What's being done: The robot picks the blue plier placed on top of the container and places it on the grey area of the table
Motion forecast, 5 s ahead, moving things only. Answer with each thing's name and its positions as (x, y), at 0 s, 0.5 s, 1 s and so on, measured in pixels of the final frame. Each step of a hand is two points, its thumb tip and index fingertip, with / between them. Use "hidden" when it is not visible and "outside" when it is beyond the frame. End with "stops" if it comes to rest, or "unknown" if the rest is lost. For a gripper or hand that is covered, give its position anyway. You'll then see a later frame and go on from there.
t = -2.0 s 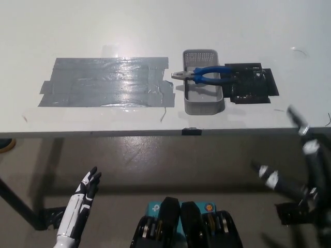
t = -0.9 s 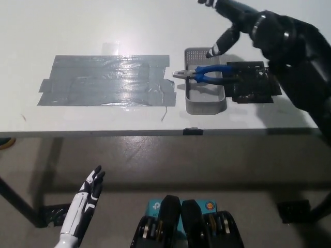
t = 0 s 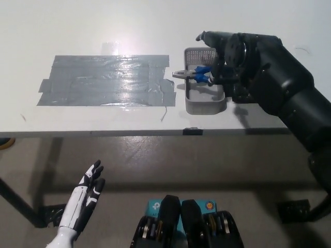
blue-handled pliers: (205, 75) (205, 75) (205, 75) (205, 75) (205, 75) (204, 73) (202, 66) (200, 61) (200, 58) (200, 59) (202, 68)
left robot hand: (103, 179)/(99, 161) (104, 179)/(99, 161) (104, 179)/(100, 161) (105, 175)/(100, 157) (105, 172)/(101, 153) (106, 169)/(101, 151) (108, 167)/(103, 148) (111, 163)/(106, 145) (111, 163)/(107, 144) (112, 161)/(107, 142) (113, 160)/(108, 141)
right robot hand: (210, 85)/(197, 39) (215, 91)/(204, 48) (217, 97)/(206, 54) (211, 93)/(200, 51) (206, 97)/(195, 54) (207, 94)/(198, 57) (201, 76)/(201, 59) (210, 62)/(205, 53) (212, 37)/(206, 29) (207, 10)/(199, 6) (200, 32)/(194, 22)

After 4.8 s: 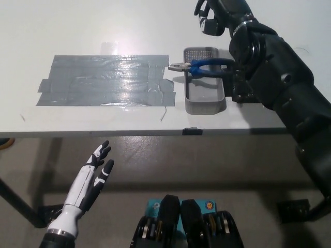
blue-handled pliers: (202, 68) (202, 68) (202, 68) (202, 68) (201, 72) (200, 75) (200, 59) (189, 33) (149, 50) (131, 82) (144, 109)
left robot hand: (112, 160)/(108, 141) (113, 160)/(108, 141) (114, 159)/(110, 140) (116, 158)/(112, 139) (119, 158)/(114, 139) (121, 158)/(117, 139) (122, 158)/(117, 138) (122, 158)/(117, 138) (123, 159)/(118, 139) (129, 162)/(125, 141) (132, 163)/(128, 142)
right robot hand: (202, 12)/(195, 14) (197, 62)/(192, 35) (195, 90)/(191, 51) (195, 95)/(190, 57) (193, 90)/(191, 64) (191, 85)/(190, 69) (192, 67)/(189, 50) (181, 40)/(178, 22) (143, 56)/(138, 38) (122, 83)/(110, 59) (134, 99)/(127, 52)

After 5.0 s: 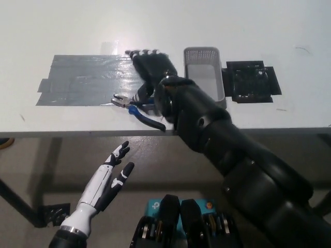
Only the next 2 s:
left robot hand: (132, 163)/(128, 142) (134, 162)/(129, 141) (134, 163)/(130, 142) (132, 161)/(128, 144) (119, 145)/(116, 129)
right robot hand: (134, 99)/(127, 52) (172, 44)/(178, 23) (200, 22)/(218, 0) (215, 109)/(247, 55) (236, 151)/(272, 105)

